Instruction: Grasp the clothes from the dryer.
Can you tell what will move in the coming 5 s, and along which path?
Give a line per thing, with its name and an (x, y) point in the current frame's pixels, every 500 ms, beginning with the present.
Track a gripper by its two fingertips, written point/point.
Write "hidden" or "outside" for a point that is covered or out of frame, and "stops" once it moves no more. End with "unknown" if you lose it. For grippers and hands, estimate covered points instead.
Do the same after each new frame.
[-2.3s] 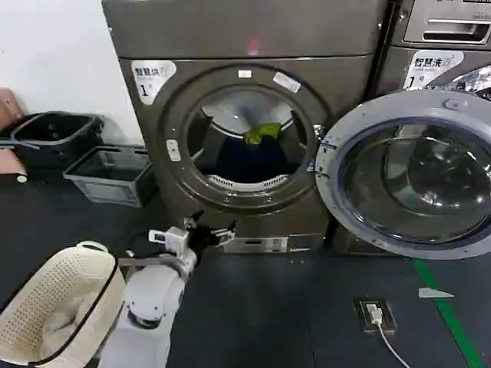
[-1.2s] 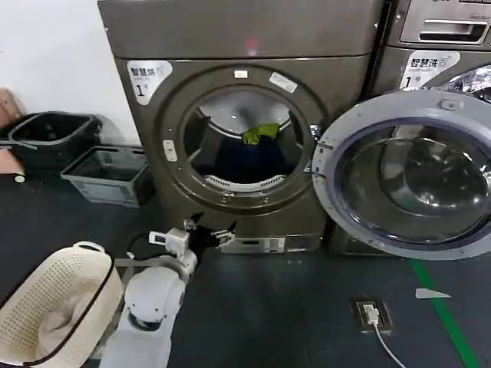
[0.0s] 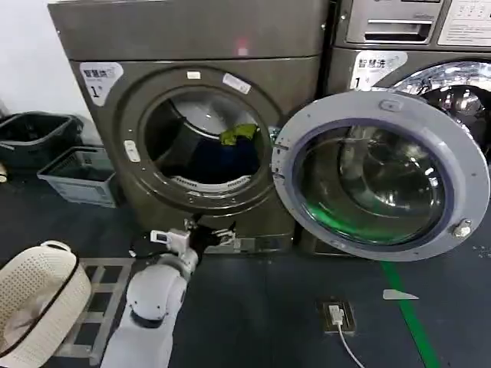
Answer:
dark navy garment: (224, 160) (220, 160) (220, 162) (219, 167) (218, 172) (217, 179) (216, 187) (214, 195) (210, 204) (209, 217) (210, 229)

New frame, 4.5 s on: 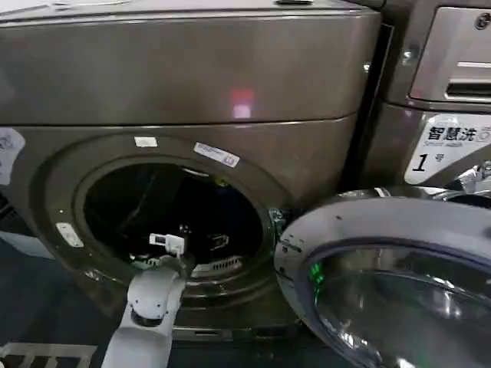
dark navy garment: (209, 217) (210, 229) (210, 239) stops
robot's left gripper: (202, 219)/(227, 225) (201, 219)/(226, 224) (205, 209)/(229, 213) (202, 205)/(224, 208) (202, 195)/(223, 200) (210, 185)/(225, 200) (212, 196)/(216, 217) (212, 212)/(211, 234) (209, 223)/(208, 244) (213, 233)/(212, 253) (215, 249)/(215, 249)

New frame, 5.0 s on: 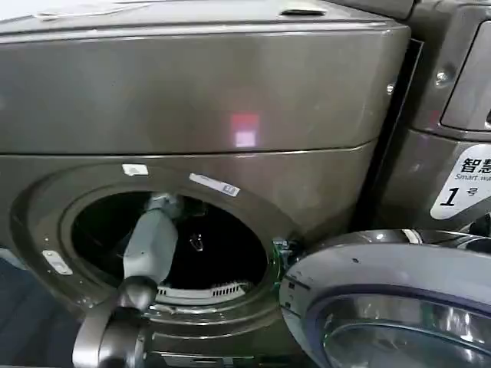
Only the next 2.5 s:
robot's left gripper: (215, 249)/(215, 249) (217, 248)/(217, 248) (220, 241)/(220, 241) (234, 199)/(234, 199) (237, 166)/(237, 166) (228, 165)/(228, 165)

